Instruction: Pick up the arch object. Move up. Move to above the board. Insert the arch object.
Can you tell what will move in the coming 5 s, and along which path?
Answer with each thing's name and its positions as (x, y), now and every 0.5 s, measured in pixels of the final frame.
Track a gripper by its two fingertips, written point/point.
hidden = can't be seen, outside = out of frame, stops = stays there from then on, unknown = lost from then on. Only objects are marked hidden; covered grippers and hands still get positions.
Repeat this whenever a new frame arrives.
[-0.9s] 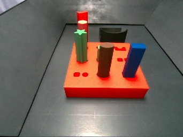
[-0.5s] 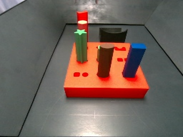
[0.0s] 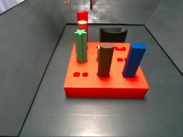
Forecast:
red arch peg: (83, 28) (82, 28) (82, 28) (80, 28) (80, 24) (81, 15) (85, 9) (89, 5) (88, 5) (87, 6) (88, 7)
gripper: (91, 11)/(72, 13) (91, 21)/(74, 24) (86, 24)/(79, 25) (84, 23)/(77, 25) (83, 23)/(75, 24) (83, 11)/(75, 12) outside outside outside outside outside

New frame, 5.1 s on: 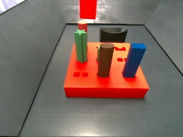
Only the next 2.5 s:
red arch peg: (88, 7) (100, 8) (110, 12) (118, 17) (124, 22) (128, 26)
gripper: outside outside outside (127, 6)/(114, 6) (133, 17)/(121, 17) (135, 22)/(123, 22)

